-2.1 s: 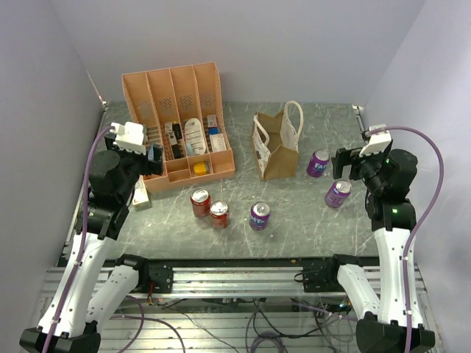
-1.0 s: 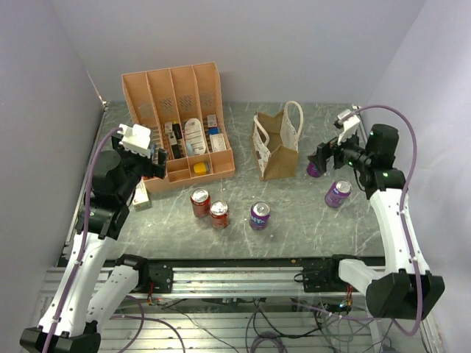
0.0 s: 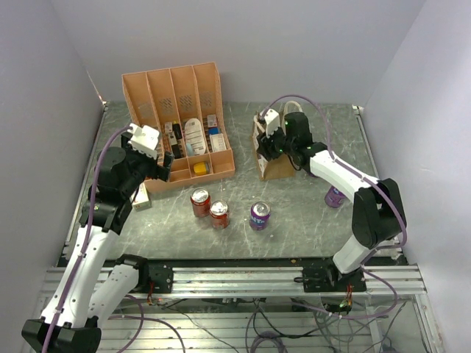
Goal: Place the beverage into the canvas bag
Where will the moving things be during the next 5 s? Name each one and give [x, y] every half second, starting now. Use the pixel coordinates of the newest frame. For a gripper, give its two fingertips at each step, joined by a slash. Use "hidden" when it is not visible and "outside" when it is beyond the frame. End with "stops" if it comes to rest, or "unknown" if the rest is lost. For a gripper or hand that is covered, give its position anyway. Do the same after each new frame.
brown canvas bag: [277, 146] [275, 157] [274, 170] [273, 173] stops
purple soda can: [259, 216] [259, 216] [259, 216] [259, 216] [259, 216] [259, 216] [259, 218] [256, 213] [248, 181] [259, 138] [276, 134]
robot's left gripper: [147, 143]/[173, 156] [151, 146]/[176, 160] [155, 148]/[178, 163] [154, 150]/[177, 165] [152, 149]/[175, 164] [152, 149]/[175, 164] [153, 151]/[176, 166] [156, 151]/[178, 167] stops
robot's right gripper: [258, 150]/[264, 144] [267, 156]/[268, 155] [262, 180]/[265, 176] [262, 193]/[273, 172] [267, 214]/[269, 187] [259, 223]/[258, 196] [258, 224]/[258, 204] [258, 224]/[257, 205] [247, 189]/[250, 167] [259, 133]/[275, 115] [270, 134]/[286, 122]

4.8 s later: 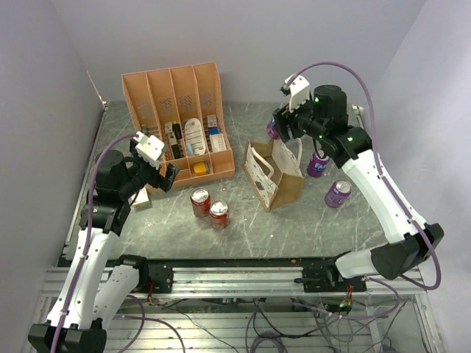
brown canvas bag: [274, 174] [274, 174] [273, 178] [269, 191] stops
purple soda can: [277, 126] [272, 150] [274, 175] [272, 183] [266, 177] stops
robot's left gripper: [157, 151]/[179, 168] [160, 153]/[181, 170] [160, 154]/[181, 170] [164, 156]/[184, 172] [191, 141]/[205, 162] [245, 158]/[245, 184] [254, 178]/[254, 182] [249, 189]/[249, 189] [246, 193]/[246, 193] stops
robot's right gripper: [274, 125]/[291, 113] [268, 148]/[281, 136] [265, 176]/[275, 163] [270, 183]/[278, 168] [260, 177]/[270, 163] [259, 181]/[269, 167] [263, 178]/[273, 165] [264, 172]/[276, 161] [262, 175]/[275, 165] [260, 177]/[272, 167] [256, 178]/[270, 165]

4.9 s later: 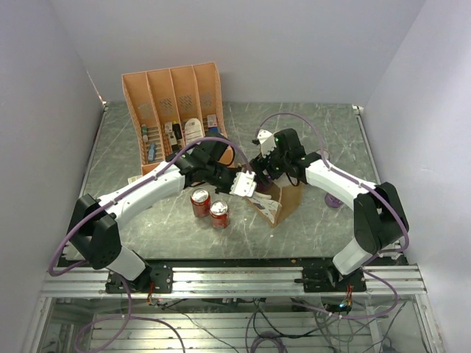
red soda can: [201, 203] [201, 203] [201, 203] [201, 203] [201, 203] [201, 203] [200, 204] [199, 204] [206, 166] [239, 158] [270, 155]
robot's left gripper: [247, 191]/[246, 193] [248, 189]/[247, 191] [247, 185]/[245, 191] [235, 162]/[231, 189] [194, 170]/[195, 196] [192, 181]/[191, 204] [200, 188]/[199, 210] [200, 193]/[200, 210] [203, 155]/[206, 175] [238, 133]/[243, 154] [268, 144]/[273, 162]
robot's right gripper: [256, 178]/[270, 165] [253, 175]/[267, 159] [260, 166]/[275, 147] [270, 170]/[282, 148] [272, 172]/[283, 149] [275, 176]/[286, 152] [277, 177]/[288, 154] [282, 175]/[295, 152] [287, 171]/[303, 151] [294, 170]/[310, 156] [294, 169]/[304, 160]

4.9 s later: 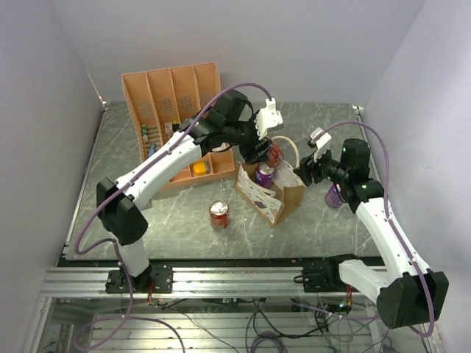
red soda can: [270, 154] [273, 164] [277, 173] [279, 181] [279, 183] stops
robot's left gripper: [266, 142]/[271, 160] [273, 159]/[276, 176] [282, 170]/[283, 186] [281, 173]/[280, 190] [280, 178]/[282, 194] [276, 177]/[279, 193] [277, 176]/[281, 193] [280, 172]/[284, 190] [281, 171]/[285, 190] [285, 160]/[288, 183] [275, 146]/[278, 172]
robot's right gripper: [294, 169]/[305, 159] [299, 165]/[301, 163] [299, 164]/[300, 163] [300, 164]/[301, 163] [302, 163]/[302, 162] [303, 162]/[303, 161] [302, 162]/[303, 161] [303, 162]/[303, 161] [303, 162]/[304, 161] [300, 163]/[301, 162] [295, 166]/[301, 161]

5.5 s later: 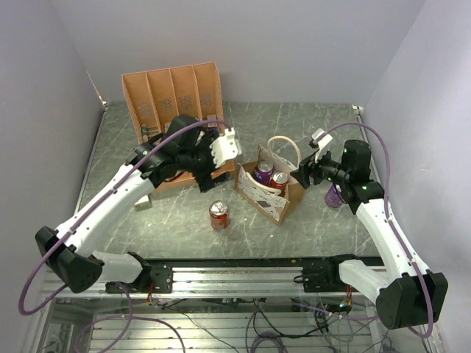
red soda can: [219, 215] [219, 215] [219, 215] [219, 215] [221, 190] [242, 171] [264, 157] [262, 175] [262, 183] stops
robot's left gripper: [216, 156]/[223, 182] [198, 186]/[200, 211] [211, 196]/[209, 220] [221, 205]/[218, 221] [222, 180]/[219, 200] [233, 133]/[238, 156] [260, 145]/[265, 164] [260, 164]/[261, 183] [259, 173]/[259, 191] [257, 172]/[260, 190] [254, 176]/[262, 191]

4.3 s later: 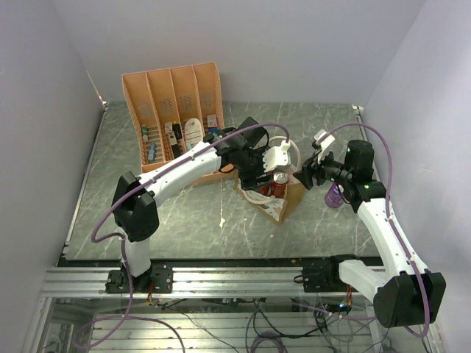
robot's left gripper: [258, 173]/[260, 190] [255, 175]/[261, 191] [256, 177]/[266, 190] [256, 181]/[267, 194] [256, 181]/[266, 194] [255, 179]/[266, 195] [258, 166]/[269, 186] [258, 140]/[268, 163] [255, 158]/[255, 184] [257, 190]/[253, 208] [253, 213]/[253, 213]

